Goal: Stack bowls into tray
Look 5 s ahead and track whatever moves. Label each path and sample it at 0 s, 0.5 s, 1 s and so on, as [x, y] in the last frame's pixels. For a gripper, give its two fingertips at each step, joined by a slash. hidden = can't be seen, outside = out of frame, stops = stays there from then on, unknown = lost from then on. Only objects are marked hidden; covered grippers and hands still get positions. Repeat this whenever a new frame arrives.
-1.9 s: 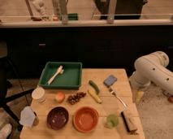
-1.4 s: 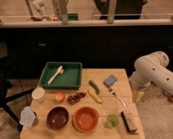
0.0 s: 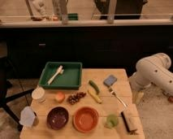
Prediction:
robot's right gripper: [134, 102]/[128, 82] [125, 108]/[114, 88] [119, 119]/[103, 99] [117, 124]/[100, 105] [116, 125]/[99, 105] [108, 129]/[93, 109] [102, 134]/[88, 114] [100, 137]/[86, 117] [100, 137]/[86, 118] [100, 137]/[85, 119] [98, 137]/[84, 119]

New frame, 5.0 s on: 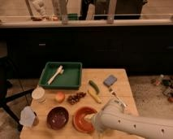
orange bowl: [86, 119] [86, 119] [86, 119] [85, 120] [86, 121] [86, 120] [85, 118] [80, 115] [69, 115] [59, 115] [55, 117]
robot's right gripper: [98, 137]/[84, 119] [97, 137]/[83, 120] [94, 137]/[85, 125] [91, 132]/[89, 130] [92, 130]/[91, 129] [92, 129]/[91, 128] [92, 127]/[91, 125] [87, 124]/[86, 123] [76, 123]/[75, 122] [67, 123]/[66, 122] [62, 125]/[61, 124]

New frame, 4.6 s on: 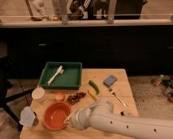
orange bowl: [58, 115] [54, 117] [55, 116] [55, 116] [55, 116] [55, 116] [56, 116] stops
robot's right gripper: [66, 124]/[65, 122] [62, 125]/[61, 124] [63, 123]/[62, 122] [63, 123]/[62, 121] [63, 123]/[62, 121] [66, 127]/[58, 118] [70, 130]/[55, 114] [70, 130]/[55, 114] [70, 130]/[56, 115] [71, 130]/[57, 115] [70, 133]/[57, 117]

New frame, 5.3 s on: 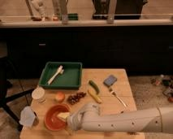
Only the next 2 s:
orange bowl: [58, 117] [58, 117] [59, 115] [60, 114] [59, 112]
robot's right gripper: [70, 132]/[57, 117] [68, 130]/[58, 118] [64, 125]/[62, 121] [64, 123]/[63, 122] [64, 121]/[63, 120]

